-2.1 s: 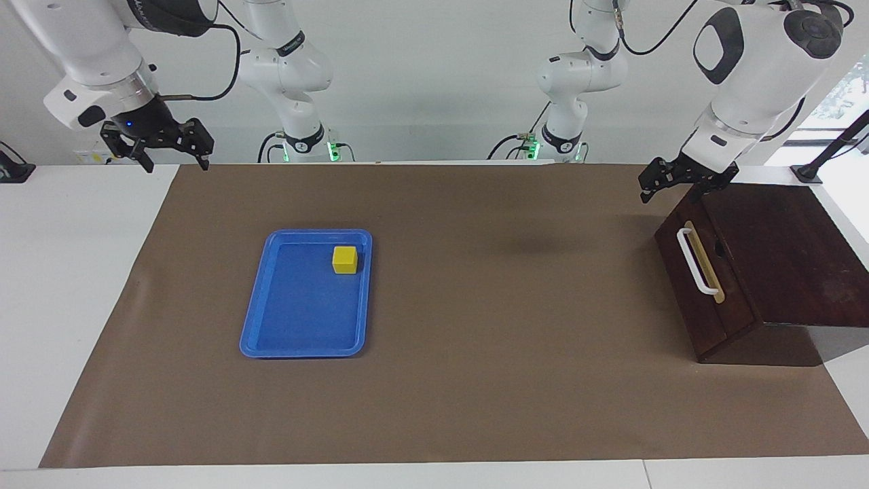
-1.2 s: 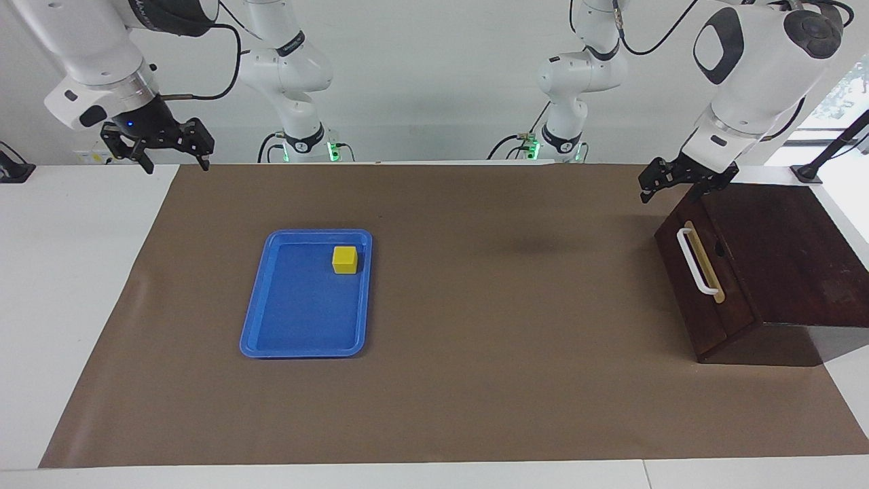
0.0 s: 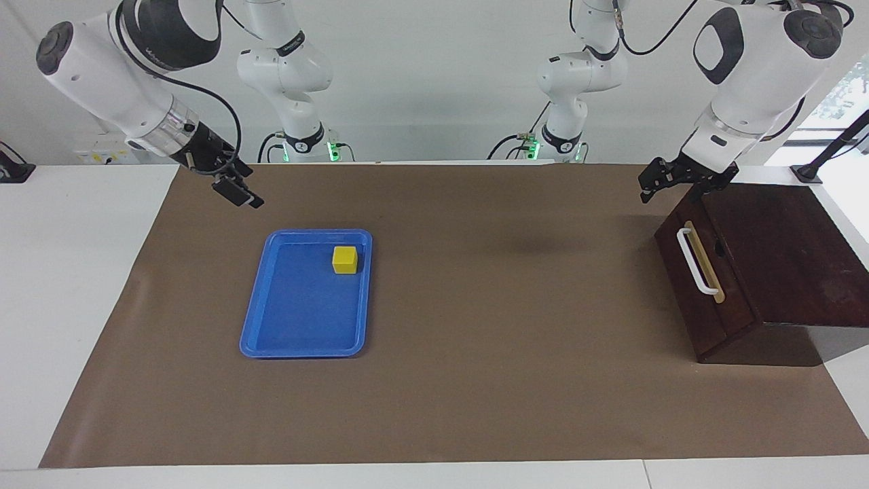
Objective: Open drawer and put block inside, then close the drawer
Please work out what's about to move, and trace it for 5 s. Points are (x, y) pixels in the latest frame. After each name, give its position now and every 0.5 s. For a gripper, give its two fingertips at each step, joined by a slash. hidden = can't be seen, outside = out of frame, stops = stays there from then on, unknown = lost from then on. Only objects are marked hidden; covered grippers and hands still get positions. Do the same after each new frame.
robot's left gripper: (647, 199)/(690, 199) (646, 199)/(690, 199) (648, 209)/(695, 208) (644, 244)/(692, 236) (648, 260)/(694, 250) (665, 266)/(710, 256) (663, 269)/(707, 259) (660, 271)/(704, 261) (656, 273)/(700, 264) stops
robot's right gripper: (247, 174)/(259, 202) (291, 198)/(288, 233) (316, 216)/(311, 248) (325, 230)/(319, 261) (336, 243)/(333, 273) (338, 243)/(335, 273) (341, 243)/(339, 273) (342, 243)/(339, 273) (342, 244)/(339, 273) (344, 251)/(343, 268) (343, 255)/(341, 272)

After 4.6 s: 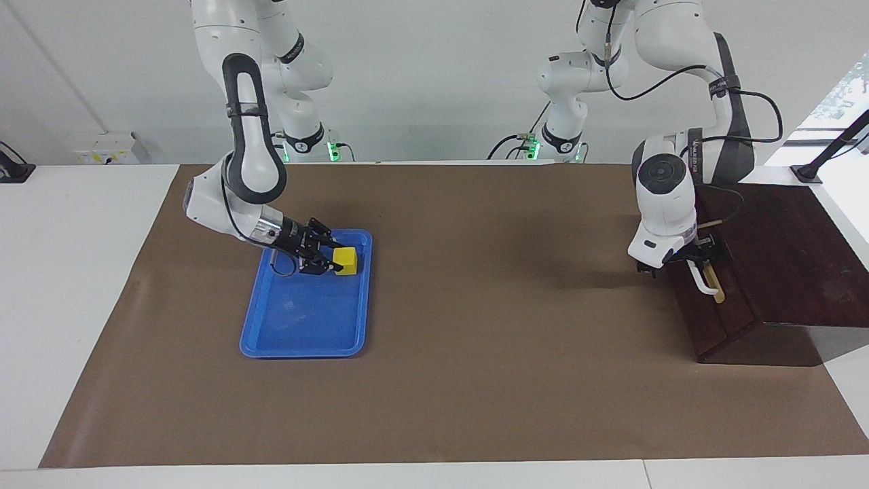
yellow block: (345, 261) (347, 257) (349, 253) (344, 236) (350, 227) (358, 224) (360, 224) (360, 224) (364, 224) (390, 222) (436, 221)
wooden drawer with white handle: (733, 273) (730, 272) (726, 272) (715, 270) (702, 268) (693, 266) stops
robot's left gripper: (656, 274)/(700, 266) (650, 275)/(694, 270) (640, 276)/(682, 271) (626, 277)/(667, 273) (610, 277)/(652, 275) (594, 274)/(635, 273) (596, 271)/(638, 271) (611, 262)/(656, 260) (608, 242)/(653, 237) (582, 231)/(610, 210) (547, 232)/(556, 200)
robot's right gripper: (344, 251)/(343, 268) (345, 255)/(344, 273) (347, 243)/(346, 263) (341, 222)/(340, 244) (347, 213)/(345, 236) (358, 209)/(357, 232) (358, 210)/(357, 232) (358, 210)/(357, 232) (360, 209)/(359, 232) (389, 209)/(388, 231) (450, 211)/(450, 233)

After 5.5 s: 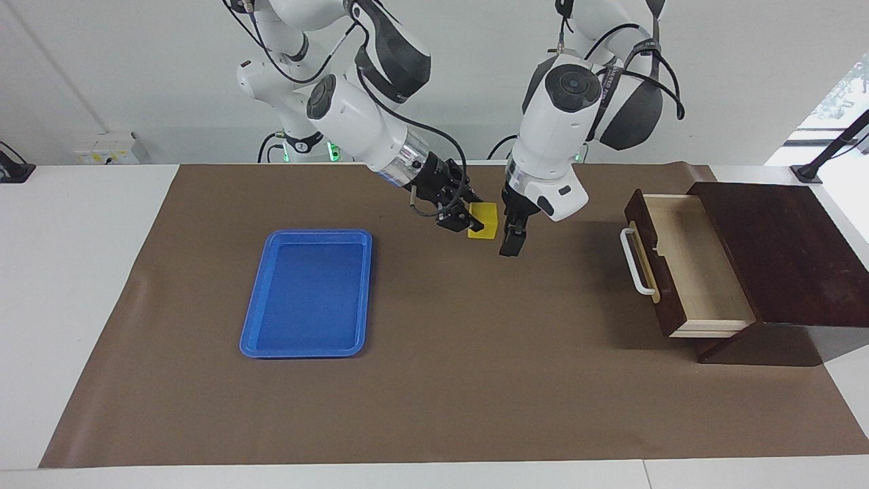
yellow block: (482, 220) (482, 220) (482, 220) (482, 220) (482, 220) (482, 220) (484, 220) (534, 234) (668, 251) (699, 251) (691, 251)
robot's left gripper: (507, 253)/(510, 217) (508, 253)/(507, 216) (498, 245)/(497, 208) (495, 240)/(494, 204) (493, 237)/(493, 211) (494, 236)/(493, 214) (496, 236)/(496, 215) (563, 257)/(561, 235) (679, 268)/(677, 246) (710, 268)/(707, 247) (703, 266)/(698, 245)
robot's right gripper: (480, 206)/(480, 227) (480, 206)/(480, 227) (480, 206)/(480, 227) (480, 206)/(480, 227) (480, 206)/(480, 227) (480, 205)/(480, 226) (477, 196)/(477, 232) (452, 199)/(448, 238) (345, 219)/(343, 257) (258, 207)/(280, 230) (194, 201)/(239, 206)

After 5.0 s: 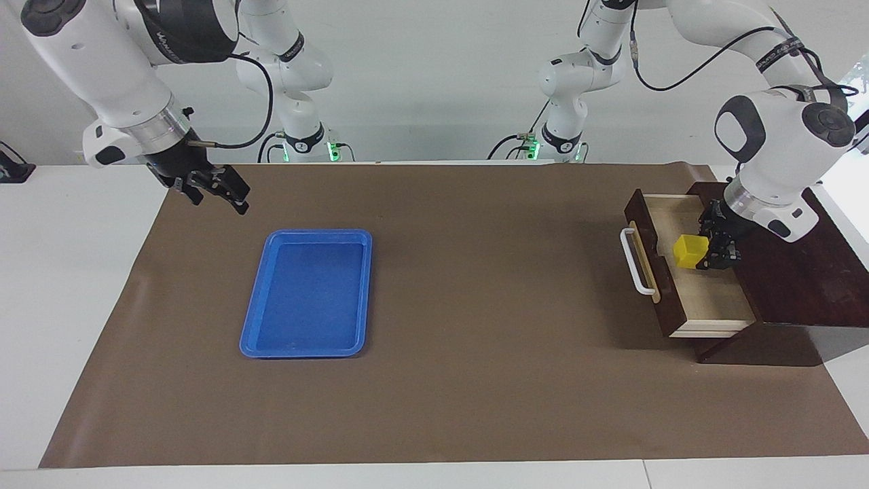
yellow block: (691, 251) (684, 254) stops
robot's left gripper: (703, 266)/(697, 246) (695, 268)/(689, 248) (688, 269)/(682, 250) (685, 268)/(679, 248) (682, 268)/(676, 248) (681, 268)/(676, 248) (686, 271)/(676, 240) (704, 258)/(692, 224) (645, 254)/(638, 218) (636, 270)/(630, 235) (652, 276)/(643, 242)
robot's right gripper: (193, 201)/(239, 206) (162, 162)/(215, 159) (174, 165)/(223, 163) (171, 179)/(221, 179) (172, 178)/(222, 177) (172, 178)/(222, 177) (169, 177)/(219, 176) (165, 176)/(215, 175) (172, 186)/(221, 185) stops

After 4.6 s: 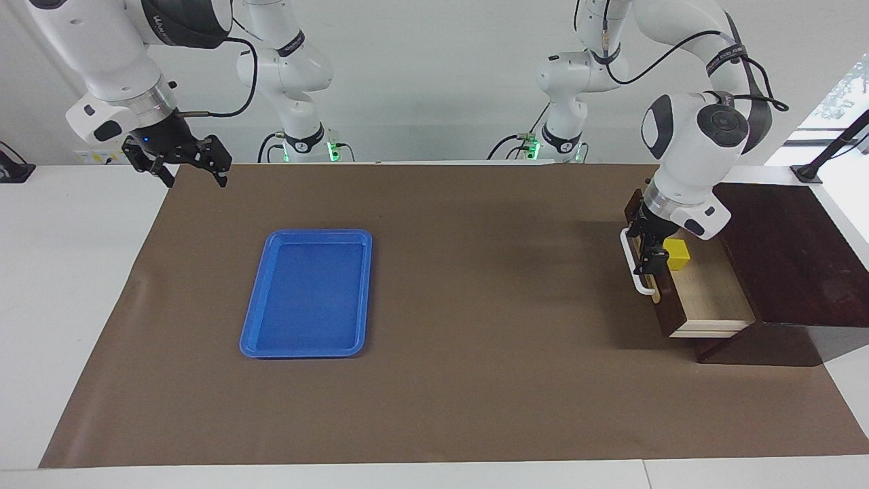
wooden drawer with white handle: (688, 265) (692, 264) (698, 264) (720, 269) (733, 273) stops
robot's left gripper: (640, 272)/(632, 238) (654, 276)/(645, 241) (681, 275)/(672, 241) (716, 272)/(704, 239) (718, 271)/(706, 239) (710, 263)/(706, 230) (685, 239)/(706, 214) (671, 231)/(708, 217) (649, 213)/(689, 202) (651, 200)/(694, 193) (651, 199)/(691, 193)

